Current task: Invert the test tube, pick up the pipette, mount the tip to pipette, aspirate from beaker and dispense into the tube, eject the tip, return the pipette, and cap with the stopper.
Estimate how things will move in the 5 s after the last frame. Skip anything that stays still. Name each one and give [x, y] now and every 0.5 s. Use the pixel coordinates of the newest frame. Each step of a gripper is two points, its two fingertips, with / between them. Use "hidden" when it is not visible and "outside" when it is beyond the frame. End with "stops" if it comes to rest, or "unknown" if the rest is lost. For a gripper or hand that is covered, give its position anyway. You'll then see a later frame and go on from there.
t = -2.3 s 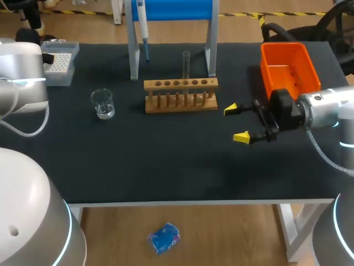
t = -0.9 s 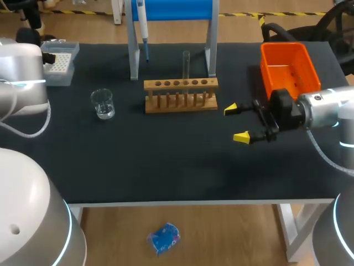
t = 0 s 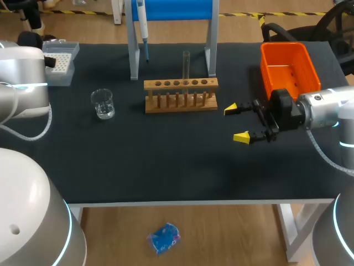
blue pipette tip: hidden hidden hidden hidden hidden hidden hidden [92, 82] [98, 84] [122, 87] [162, 92]
robot's left gripper: [50, 59]/[55, 60] [52, 59]/[54, 59] [51, 57]/[53, 57] [49, 53]/[51, 53] [46, 45]/[48, 45] [53, 39]/[55, 40] [80, 57]/[81, 59] [94, 75]/[94, 77] [95, 75]/[96, 76] [122, 81]/[122, 82] [167, 81]/[167, 83]

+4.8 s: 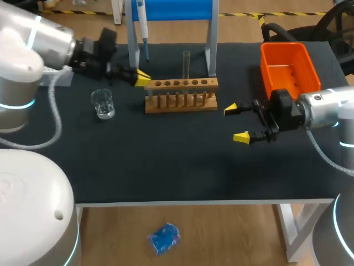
blue pipette tip: [149, 90] [180, 96] [185, 96] [188, 99] [192, 102] [195, 105] [195, 106] [194, 106] [196, 108] [201, 112] [215, 115]
robot's left gripper: [150, 80]/[150, 81] [183, 88]/[183, 90] [187, 87]/[187, 88] [194, 93]/[194, 94] [197, 95]/[197, 96] [198, 97]/[198, 99] [198, 99]/[198, 101] [197, 99]/[197, 100] [197, 96]/[197, 99] [180, 66]/[189, 87] [173, 67]/[185, 89]
robot's right gripper: [231, 137]/[222, 114] [231, 137]/[222, 114] [231, 137]/[222, 114] [217, 132]/[210, 109] [202, 126]/[197, 103] [191, 117]/[189, 103] [188, 113]/[186, 103] [186, 109]/[185, 106] [186, 108]/[186, 107] [193, 114]/[193, 113] [210, 119]/[210, 117]

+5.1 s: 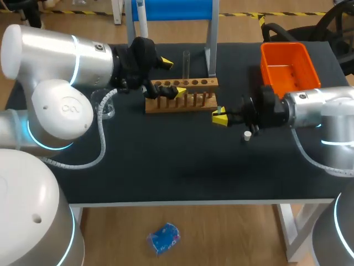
blue pipette tip: [218, 115] [227, 117] [235, 119] stops
robot's left gripper: [173, 67]/[185, 89] [164, 57]/[177, 78] [146, 47]/[164, 65] [144, 46]/[163, 64] [125, 29]/[149, 38] [132, 25]/[157, 32] [133, 25]/[158, 32] [129, 16]/[155, 20] [130, 13]/[156, 16] [138, 13]/[149, 14] [137, 13]/[148, 13]
robot's right gripper: [211, 119]/[210, 117] [217, 119]/[217, 117] [227, 122]/[227, 121] stops

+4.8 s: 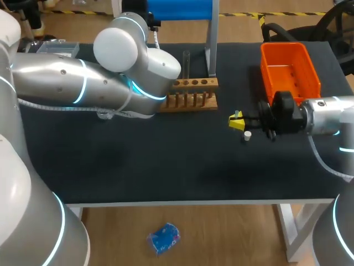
white and blue pipette: hidden hidden hidden hidden hidden hidden [151, 17] [163, 34] [175, 51] [181, 56] [198, 61]
robot's left gripper: [137, 13]/[148, 14] [137, 13]/[148, 13] [138, 12]/[145, 13] [138, 5]/[145, 5] outside outside outside/[156, 2] [170, 23]/[177, 27] [180, 42]/[185, 49] [184, 44]/[188, 51] [204, 51]/[205, 58]

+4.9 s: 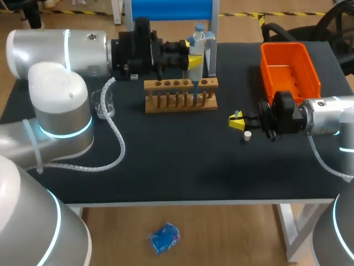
blue pipette tip: [235, 119] [235, 119] [235, 119] [220, 117] [208, 115] [204, 111] stops
white and blue pipette: [197, 61] [205, 59] [210, 61] stops
robot's left gripper: [201, 50]/[203, 57] [210, 49]/[211, 56] [216, 50]/[218, 57] stops
robot's right gripper: [227, 122]/[227, 121] [227, 122]/[227, 121] [227, 122]/[227, 121] [216, 121]/[216, 119] [201, 117]/[201, 116] [196, 114]/[196, 113] stops

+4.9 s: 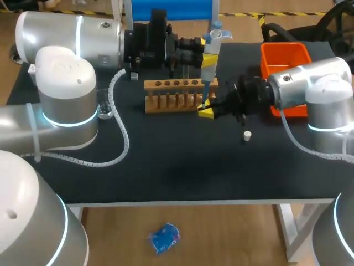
robot's right gripper: [196, 113]/[196, 112] [196, 113]/[196, 111] [194, 111]/[194, 109] [194, 110]/[194, 109] [194, 110]/[194, 109] [193, 109]/[193, 108] [195, 107]/[194, 106] [194, 106]/[194, 104] [194, 103]/[194, 102] [194, 103]/[194, 102] [198, 113]/[196, 99]

